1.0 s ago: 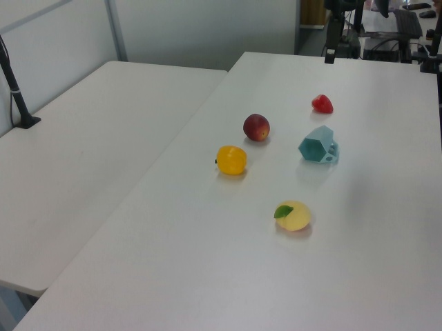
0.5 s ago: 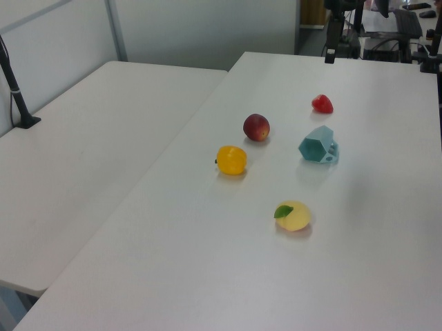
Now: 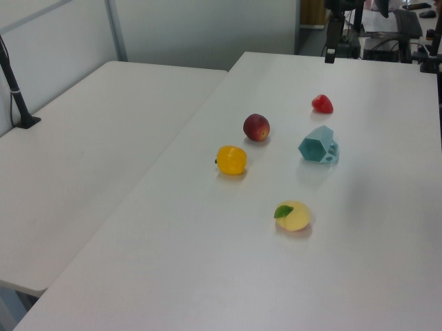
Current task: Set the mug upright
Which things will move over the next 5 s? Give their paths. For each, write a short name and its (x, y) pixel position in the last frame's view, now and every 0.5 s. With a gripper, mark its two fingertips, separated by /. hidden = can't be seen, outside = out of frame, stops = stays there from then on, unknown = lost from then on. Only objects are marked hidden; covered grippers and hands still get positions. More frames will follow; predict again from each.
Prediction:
light blue hexagonal mug: (318, 145) (318, 145) (318, 145) (318, 145) (318, 145) (318, 145) (319, 144) (320, 142) (323, 135) (322, 128) (320, 124)
gripper: (332, 51)/(329, 63) (332, 52)/(329, 64) (328, 67)/(318, 87) (315, 94)/(300, 119) (315, 114)/(301, 139) (319, 129)/(307, 156) (327, 120)/(315, 146) (330, 127)/(324, 142) (328, 128)/(327, 130) (323, 122)/(322, 123) (318, 123)/(317, 124)

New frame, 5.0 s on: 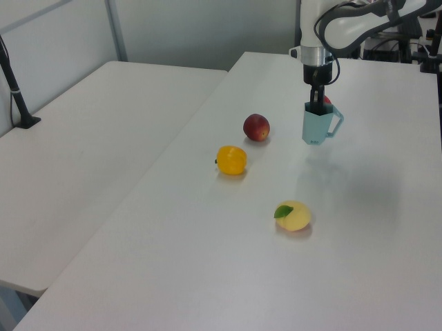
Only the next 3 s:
light blue hexagonal mug: (320, 123) (318, 136) (315, 137) stops
gripper: (318, 123)/(318, 124) (316, 136)/(316, 137) (316, 130)/(315, 139) (306, 99)/(302, 111) (322, 65)/(313, 76) (347, 45)/(338, 55) (336, 39)/(329, 49)

